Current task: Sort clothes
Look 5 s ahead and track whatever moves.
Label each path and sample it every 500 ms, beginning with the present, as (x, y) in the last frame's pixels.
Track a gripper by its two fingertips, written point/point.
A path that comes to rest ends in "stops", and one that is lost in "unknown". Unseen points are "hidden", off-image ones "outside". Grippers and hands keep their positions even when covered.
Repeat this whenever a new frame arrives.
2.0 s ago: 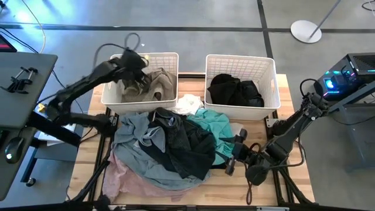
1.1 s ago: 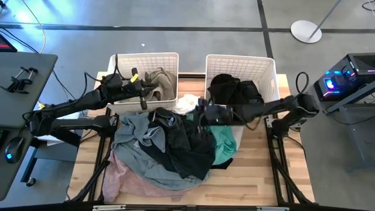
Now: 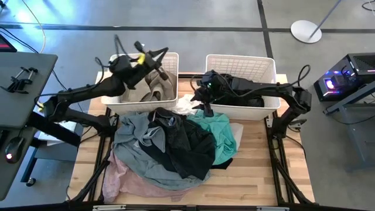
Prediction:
white garment: (187, 106) (187, 106) (187, 106) (187, 107) (196, 108) (213, 110) (217, 123) (220, 135) (203, 137) (162, 103) (147, 69)
turquoise shirt: (216, 132) (216, 132) (216, 132) (216, 134) (220, 140) (221, 145) hidden hidden hidden (217, 134) (216, 134)
robot's left gripper: (169, 48)/(169, 49) (161, 67)/(161, 68) (159, 87)/(159, 87) (162, 98)/(162, 98) (166, 112)/(166, 112) (173, 127)/(170, 140) (200, 103)/(204, 120) (227, 131)/(224, 142) (203, 144)/(203, 144) (149, 61)/(149, 61) (147, 50)/(147, 50)
robot's right gripper: (193, 108)/(191, 102) (186, 113)/(185, 106) (183, 115)/(184, 106) (189, 103)/(189, 102) (213, 97)/(213, 97) (231, 90)/(231, 90) (228, 120)/(228, 120) (229, 110)/(229, 109) (216, 108)/(220, 101) (217, 139)/(224, 127) (209, 144)/(216, 133)

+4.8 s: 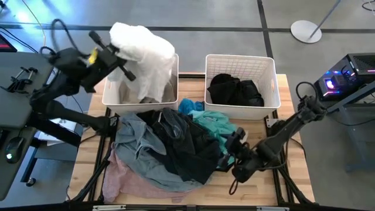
white garment: (144, 61) (152, 80) (154, 84) stops
robot's left gripper: (136, 39)/(136, 40) (153, 66)/(153, 66) (140, 71)/(145, 75) (152, 63)/(156, 68) (160, 89)/(162, 91) (157, 74)/(159, 77) (157, 96)/(157, 98) (164, 120)/(165, 121) (168, 122)/(168, 124) (177, 130)/(177, 132) (197, 142)/(196, 144)
robot's right gripper: (211, 146)/(218, 135) (209, 142)/(216, 132) (209, 142)/(216, 132) (208, 141)/(215, 130) (207, 138)/(214, 128) (206, 136)/(214, 126) (198, 153)/(203, 141) (216, 158)/(221, 146) (217, 144)/(224, 136) (220, 138)/(221, 137) (227, 119)/(227, 118)

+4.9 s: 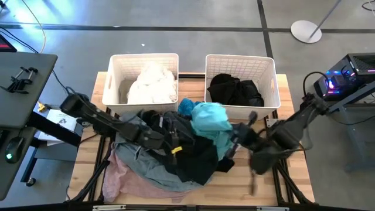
turquoise shirt: (213, 126) (205, 133) (199, 139) (201, 139) (184, 123) (126, 77) (134, 77) (145, 87) (146, 90) (147, 89) (148, 87)
pale grey cloth: (234, 142) (231, 147) (228, 151) (227, 151) (213, 126) (151, 73) hidden hidden hidden hidden hidden
robot's left gripper: (194, 142)/(194, 144) (190, 143)/(189, 151) (198, 145)/(196, 158) (202, 147)/(201, 152) (173, 117)/(173, 117) (103, 49)/(103, 49) (135, 56)/(135, 57) (156, 74)/(157, 74) (161, 89)/(163, 91) (161, 78)/(162, 80) (145, 69)/(151, 76)
robot's right gripper: (222, 122)/(222, 122) (215, 129)/(215, 129) (193, 153)/(193, 153) (193, 156)/(193, 154) (209, 168)/(206, 156) (207, 161)/(208, 149) (201, 151)/(201, 140) (199, 148)/(200, 137) stops

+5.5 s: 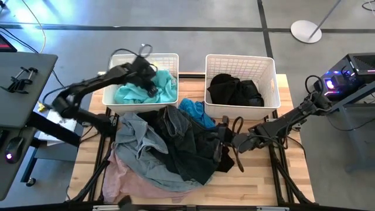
dark jeans: (184, 145) (184, 145) (184, 145) (184, 145) (184, 145) (184, 145) (182, 149) (183, 141) (225, 87) (232, 75) (223, 86)
robot's left gripper: (156, 87)/(157, 88) (156, 80)/(157, 81) (150, 75)/(154, 80) (155, 86)/(157, 89) (148, 73)/(152, 77) (146, 82)/(149, 91) (153, 101)/(155, 110) (152, 106)/(154, 117) (153, 110)/(156, 120) (161, 113)/(163, 124) (162, 113)/(164, 124)
robot's right gripper: (200, 140)/(203, 130) (200, 141)/(203, 132) (198, 143)/(201, 134) (198, 143)/(201, 134) (198, 142)/(201, 133) (189, 143)/(192, 132) (176, 154)/(178, 145) (176, 133)/(176, 132) (259, 55)/(260, 55) (266, 48)/(267, 48) (244, 80)/(244, 79)

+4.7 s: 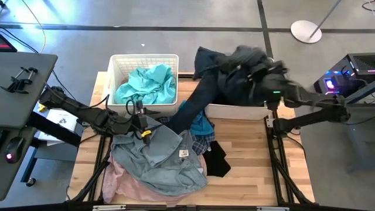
dark jeans: (224, 82) (223, 89) (222, 90) (221, 89) (221, 89) (221, 89) (225, 84) (232, 76) (230, 82) stops
robot's right gripper: (250, 60)/(251, 60) (242, 91)/(243, 90) (237, 91)/(245, 88) (224, 74)/(231, 66) (198, 111)/(198, 99) (193, 110)/(191, 102) (193, 84)/(194, 84) (246, 55)/(247, 55) (238, 95)/(238, 94) (233, 75)/(241, 70) (209, 77)/(213, 70)

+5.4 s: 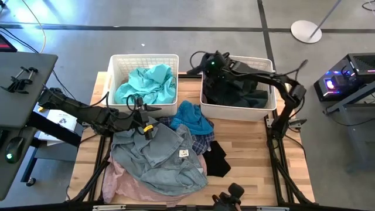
bright blue cloth: (191, 119) (191, 119) (191, 119) (191, 119) (191, 119) (191, 119) (191, 119) (192, 119) (187, 111) (173, 91) (158, 70)
robot's left gripper: (162, 109)/(165, 120) (161, 110)/(164, 121) (161, 110)/(164, 121) (162, 110)/(164, 120) (162, 115)/(164, 126) (174, 132)/(175, 141) (195, 129)/(197, 138) (195, 121)/(198, 127) (198, 120)/(199, 120) (149, 61)/(150, 61) (158, 65)/(158, 65)
robot's right gripper: (211, 69)/(211, 69) (235, 63)/(235, 62) (226, 100)/(226, 100) (224, 88)/(228, 85) (222, 94)/(224, 87) (207, 162)/(207, 154) (209, 177)/(209, 169) (210, 176)/(211, 167) (210, 174)/(211, 166) (210, 169)/(212, 161) (211, 167)/(212, 159)

